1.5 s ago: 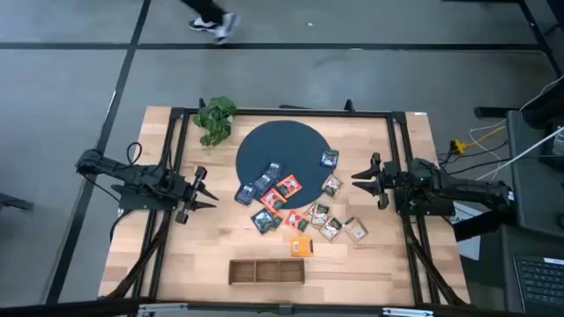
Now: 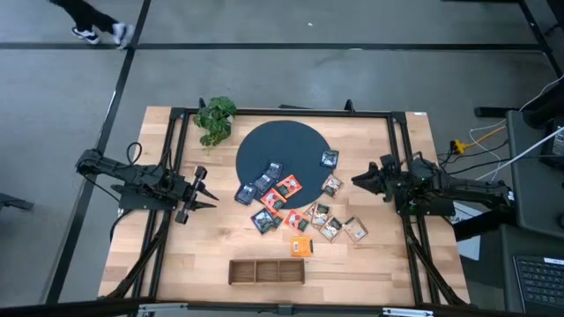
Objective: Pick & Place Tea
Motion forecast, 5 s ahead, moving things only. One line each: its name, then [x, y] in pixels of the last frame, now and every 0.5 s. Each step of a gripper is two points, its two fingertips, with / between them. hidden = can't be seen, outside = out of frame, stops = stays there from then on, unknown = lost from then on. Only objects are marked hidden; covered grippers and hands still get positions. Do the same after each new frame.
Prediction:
robot's left gripper: [219, 201]/[217, 207] [219, 201]/[217, 207] [222, 185]/[222, 190] [221, 172]/[221, 177] [209, 156]/[208, 159] [224, 172]/[223, 175] [241, 198]/[242, 201] [252, 214]/[253, 216] [258, 220]/[258, 220] stops
robot's right gripper: [353, 181]/[352, 179] [360, 161]/[357, 162] [360, 142]/[358, 140] [314, 153]/[316, 150] [303, 169]/[306, 166] [296, 200]/[299, 196] [290, 209]/[293, 205] [286, 212]/[289, 207] [283, 212]/[286, 208] [278, 227]/[282, 224] [277, 224]/[281, 221]

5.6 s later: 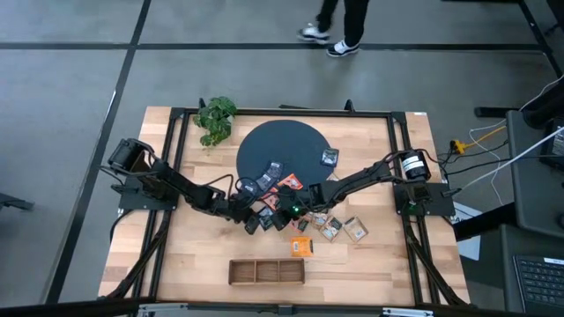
dark blue tea packet: [266, 217] [267, 217] [266, 218] [265, 220] [265, 222] [264, 223] [262, 223] [254, 220] [253, 217] [252, 211] [245, 184]
robot's left gripper: [261, 216]/[261, 216] [262, 215]/[262, 215] [262, 215]/[262, 215] [261, 216]/[261, 216] [261, 219]/[261, 219] [260, 222]/[260, 222] [253, 208]/[255, 212] [254, 213]/[256, 219] [254, 218]/[254, 220] [255, 213]/[255, 214] [248, 185]/[247, 185]
robot's right gripper: [274, 220]/[277, 218] [274, 218]/[278, 216] [275, 221]/[279, 218] [272, 223]/[276, 222] [274, 223]/[274, 223] [275, 226]/[275, 226] [272, 223]/[272, 223] [264, 217]/[264, 217] [262, 215]/[262, 215] [274, 213]/[276, 209] [259, 198]/[261, 196]

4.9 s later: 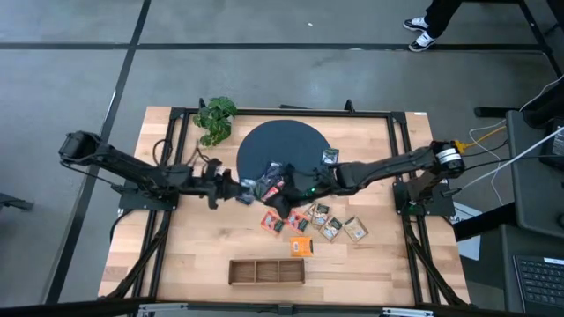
dark blue tea packet: [246, 188] [241, 172] [243, 170] [250, 182] [259, 201] [268, 221] [284, 247] [291, 261] stops
robot's left gripper: [249, 188]/[249, 188] [241, 172]/[241, 172] [240, 170]/[240, 170] [249, 174]/[249, 175] [250, 186]/[248, 189] [249, 204]/[246, 206] [246, 207]/[245, 208] stops
robot's right gripper: [264, 203]/[266, 200] [254, 185]/[256, 183] [253, 179]/[255, 177] [252, 176]/[253, 175] [254, 186]/[254, 186] [270, 221]/[270, 221] [292, 248]/[292, 248] [293, 262]/[293, 262] stops

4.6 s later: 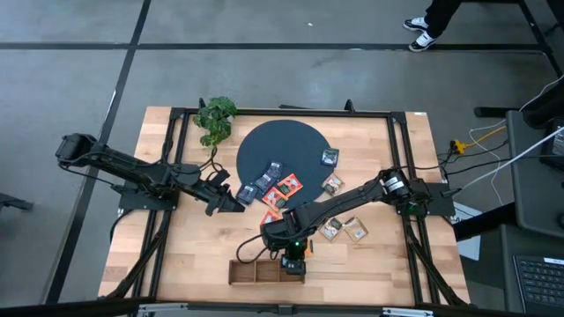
robot's left gripper: [245, 209]/[244, 211] [245, 209]/[244, 211] [245, 210]/[244, 211] [245, 209]/[244, 211] [248, 211]/[248, 213] [259, 217]/[259, 217] [261, 227]/[261, 227] [262, 229]/[262, 229] [265, 223]/[265, 224] stops
robot's right gripper: [293, 262]/[293, 261] [293, 264]/[293, 258] [285, 259]/[285, 252] [287, 234]/[288, 227] [297, 213]/[300, 209] [293, 212]/[297, 210] [290, 221]/[294, 220] [290, 221]/[294, 219] [290, 221]/[294, 220] [290, 223]/[294, 222] [285, 223]/[289, 222]

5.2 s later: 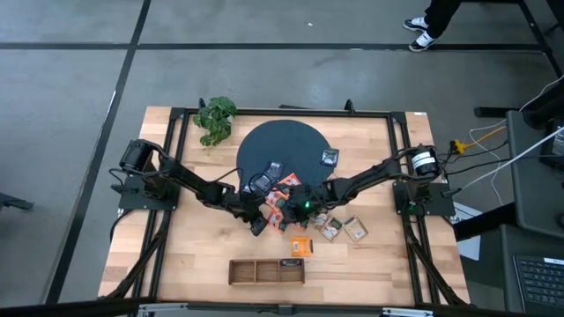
red tea packet: [278, 220] [278, 220] [279, 219] [279, 218] [273, 214] [264, 209] [258, 205] [256, 203] [254, 201] [252, 195] [251, 190]
robot's left gripper: [265, 222]/[265, 222] [264, 223]/[264, 223] [268, 220]/[268, 220] [272, 221]/[272, 221] [269, 229]/[269, 229] [258, 205]/[258, 205] [259, 196]/[259, 198] [258, 194]/[258, 197] [253, 197]/[253, 199] [251, 197]/[251, 197] [248, 187]/[248, 187]
robot's right gripper: [282, 223]/[286, 222] [288, 219]/[292, 218] [286, 219]/[290, 218] [286, 218]/[289, 218] [287, 219]/[287, 219] [276, 217]/[276, 217] [268, 202]/[268, 202] [267, 201]/[267, 201] [264, 198]/[264, 198] [271, 201]/[273, 199] [259, 189]/[263, 185]

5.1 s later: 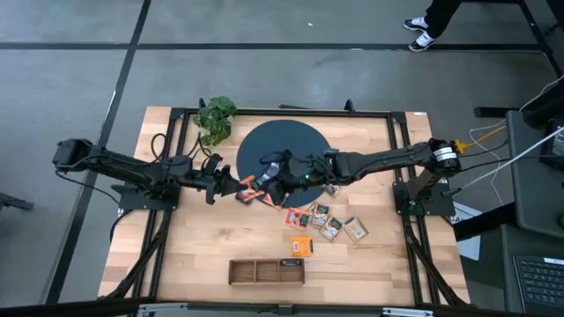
red tea packet: [250, 188] [251, 194] [252, 200] [260, 232] [263, 249] [264, 254] [266, 258] [266, 259] [267, 260] [268, 261] [267, 270]
robot's left gripper: [248, 187]/[248, 187] [247, 184]/[247, 184] [246, 195]/[246, 196] [244, 202]/[244, 204] stops
robot's right gripper: [259, 188]/[263, 184] [257, 188]/[259, 185] [261, 195]/[261, 195] [270, 233]/[270, 233] [273, 257]/[273, 257] [274, 260]/[274, 260] [272, 256]/[272, 256] stops

